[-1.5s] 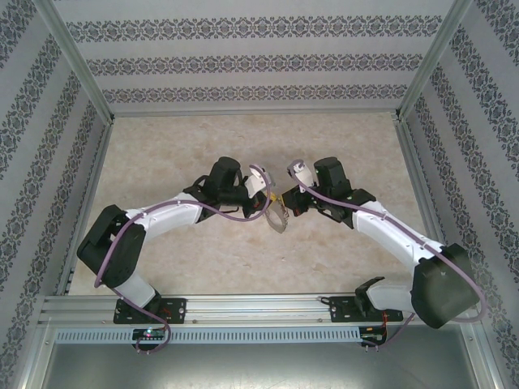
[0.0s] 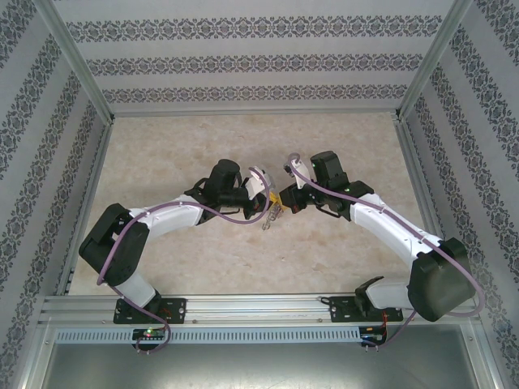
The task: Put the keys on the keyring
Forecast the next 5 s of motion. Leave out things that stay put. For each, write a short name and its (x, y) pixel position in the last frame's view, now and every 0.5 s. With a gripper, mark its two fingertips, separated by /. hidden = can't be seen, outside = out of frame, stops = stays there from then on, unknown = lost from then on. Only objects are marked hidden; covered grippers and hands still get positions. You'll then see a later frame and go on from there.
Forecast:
key with red tag: (281, 212) (288, 213) (296, 214) (293, 214) (289, 214) (283, 212) (283, 213) (283, 215) (283, 216) (287, 218) hidden
robot's right gripper: (279, 197)/(279, 196) (282, 198)/(283, 198) (284, 199)/(284, 199) (285, 198)/(285, 198) (286, 198)/(286, 198) (291, 199)/(291, 199) (288, 200)/(288, 200) (284, 194)/(288, 192) (277, 200)/(289, 198) (276, 206)/(288, 206) (276, 206)/(288, 206)

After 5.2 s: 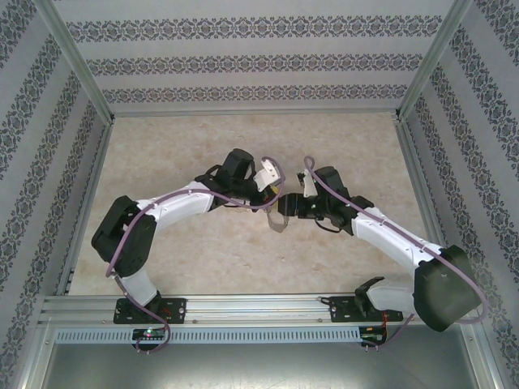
large metal keyring plate: (277, 215) (281, 225) (273, 235) (272, 232) (271, 233) (268, 236) (265, 237) (270, 219) (269, 203) (262, 188) (257, 185)
key with red tag: hidden (301, 226) (299, 235) (298, 236) (296, 238) (294, 240) (292, 241) (290, 235) (285, 226) (268, 215) (262, 215)
robot's left gripper: (280, 197)/(280, 197) (295, 211)/(295, 211) (288, 222)/(290, 227) (254, 212)/(260, 215) (250, 220)/(257, 221) (252, 222)/(258, 221) (248, 211)/(256, 211) (247, 212)/(257, 211) (262, 196)/(262, 196) (251, 173)/(251, 173) (251, 176)/(251, 176)
robot's right gripper: (278, 206)/(291, 207) (318, 205)/(333, 212) (315, 212)/(330, 218) (281, 213)/(293, 214) (275, 221)/(287, 220) (274, 227)/(279, 227) (276, 223)/(277, 223) (283, 207)/(283, 207) (288, 197)/(294, 200) (311, 183)/(327, 186) (317, 186)/(334, 190)

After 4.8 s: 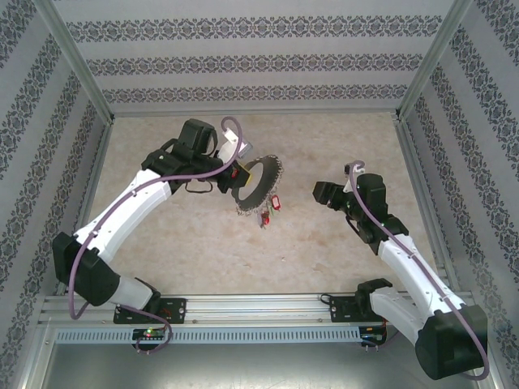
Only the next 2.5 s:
large metal keyring plate: (258, 185) (260, 190) (262, 201) (257, 206) (252, 211) (252, 213)
key with red tag: (265, 218) (267, 212) (277, 215) (278, 223) (279, 232) (279, 232)
robot's left gripper: (252, 177)/(252, 178) (255, 180)/(255, 181) (264, 194)/(264, 194) (255, 204)/(255, 204) (229, 198)/(236, 199) (179, 182)/(206, 183)
robot's right gripper: (316, 185)/(333, 188) (317, 188)/(334, 191) (319, 189)/(336, 194) (320, 192)/(337, 197) (332, 188)/(352, 193) (339, 180)/(365, 180)

